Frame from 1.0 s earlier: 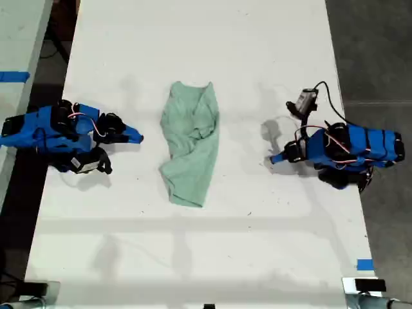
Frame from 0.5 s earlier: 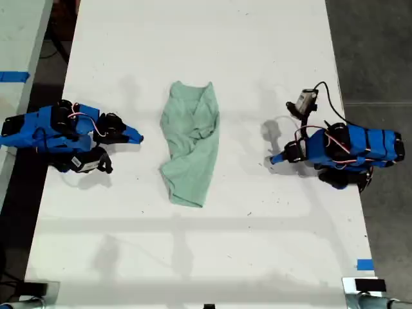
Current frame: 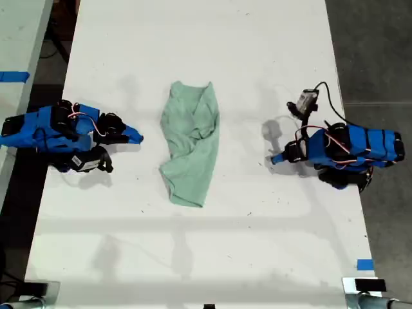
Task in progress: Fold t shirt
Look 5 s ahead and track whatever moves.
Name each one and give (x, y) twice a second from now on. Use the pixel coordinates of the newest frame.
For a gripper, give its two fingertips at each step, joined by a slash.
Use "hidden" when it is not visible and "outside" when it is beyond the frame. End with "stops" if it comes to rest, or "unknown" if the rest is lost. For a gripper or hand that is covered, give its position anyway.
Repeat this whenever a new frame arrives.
green t-shirt: (191, 142) (191, 142) (191, 142) (190, 143) (190, 149) (190, 156) (189, 163) (190, 162) (191, 158) stops
robot's left gripper: (143, 143)/(143, 143) (147, 157)/(149, 156) (174, 186)/(185, 186) (182, 193)/(183, 193) (184, 195)/(185, 195) (188, 206)/(188, 206) (185, 213)/(185, 214) (183, 146)/(185, 146) (163, 99)/(177, 95) (106, 109)/(105, 108) (144, 154)/(144, 153)
robot's right gripper: (272, 162)/(272, 162) (265, 164)/(265, 164) (224, 179)/(234, 174) (210, 188)/(219, 183) (205, 196)/(213, 191) (200, 202)/(201, 201) (196, 217)/(197, 216) (197, 151)/(198, 150) (238, 107)/(253, 105) (284, 153)/(284, 153) (279, 176)/(283, 175)

